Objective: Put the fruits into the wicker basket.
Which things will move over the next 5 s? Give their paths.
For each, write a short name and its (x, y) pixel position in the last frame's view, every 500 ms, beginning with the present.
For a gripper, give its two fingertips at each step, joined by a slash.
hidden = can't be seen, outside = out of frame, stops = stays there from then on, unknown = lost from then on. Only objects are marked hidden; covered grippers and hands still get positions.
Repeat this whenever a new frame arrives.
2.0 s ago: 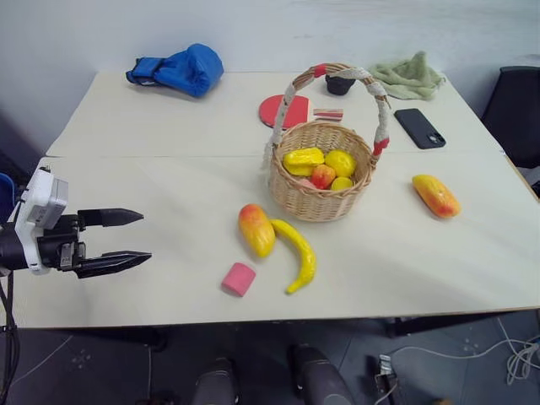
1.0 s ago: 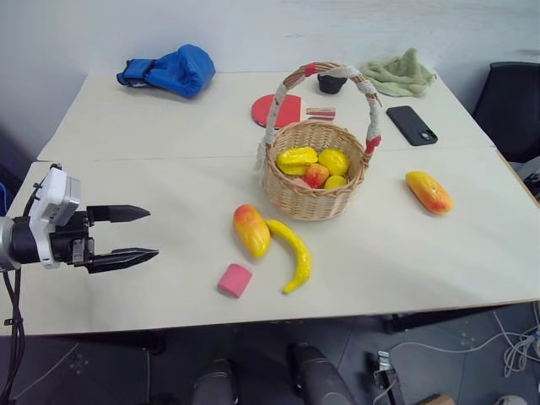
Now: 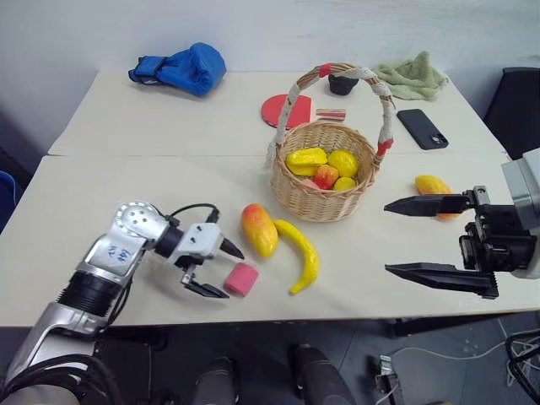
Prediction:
pink cylinder block: (238, 279) (239, 283) (158, 242) (149, 240) stops
red-yellow mango: (256, 230) (256, 230) (256, 230) (256, 230) (256, 230) (252, 226) (240, 200) (299, 164) (327, 168) stops
left gripper: (245, 258)/(229, 297) (240, 273)/(232, 292) (152, 240)/(165, 251) (117, 193)/(144, 219) (179, 206)/(173, 255) (175, 208)/(167, 256) (180, 199)/(176, 247) (204, 180)/(202, 229) (210, 176)/(208, 223) (222, 196)/(213, 242) (224, 198)/(213, 246)
right gripper: (384, 208)/(385, 267) (380, 215)/(379, 271) (361, 213)/(354, 263) (355, 208)/(348, 256) (310, 201)/(296, 244) (250, 219)/(237, 238) (242, 190)/(227, 216) (303, 157)/(284, 176) (387, 169)/(365, 195) (322, 233)/(301, 255) (305, 248)/(294, 260)

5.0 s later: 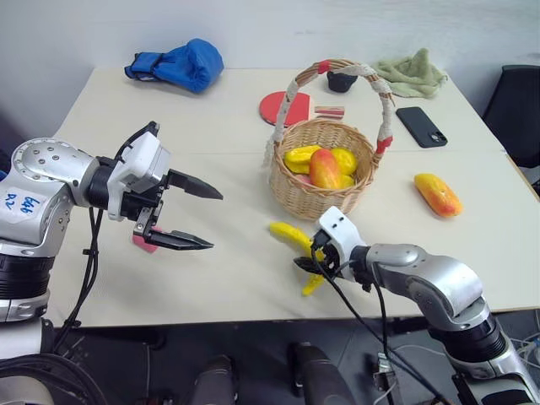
yellow banana: (307, 252) (323, 181) (331, 149) (342, 161) (336, 160) (331, 159) stops
yellow-orange mango: (435, 195) (435, 195) (435, 195) (435, 195) (436, 194) (436, 193) (419, 202) (375, 197) (318, 168) (301, 159) (296, 157)
left gripper: (224, 198)/(213, 246) (227, 191)/(219, 237) (232, 181)/(226, 229) (240, 172)/(236, 219) (248, 169)/(245, 218) (256, 166)/(254, 217) (257, 153)/(258, 205) (257, 141)/(260, 195) (252, 127)/(257, 181) (249, 127)/(256, 178) (254, 125)/(261, 177)
right gripper: (305, 248)/(294, 260) (326, 168)/(315, 179) (322, 130)/(309, 134) (426, 173)/(401, 196) (434, 180)/(413, 197) (441, 187)/(424, 198) (428, 197)/(411, 211) (387, 192)/(372, 211) (332, 151)/(308, 171) (373, 135)/(343, 155) (390, 129)/(361, 141)

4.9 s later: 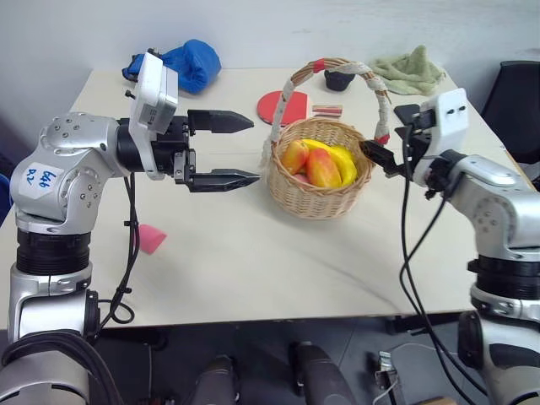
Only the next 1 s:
red-yellow mango: (324, 170) (327, 168) (438, 178)
yellow banana: (331, 159) (336, 158) (453, 167)
yellow-orange mango: (295, 158) (299, 153) (412, 156)
wicker basket: (324, 155) (329, 153) (445, 160)
right gripper: (391, 129)/(359, 143) (383, 128)/(370, 133) (512, 146)/(502, 149)

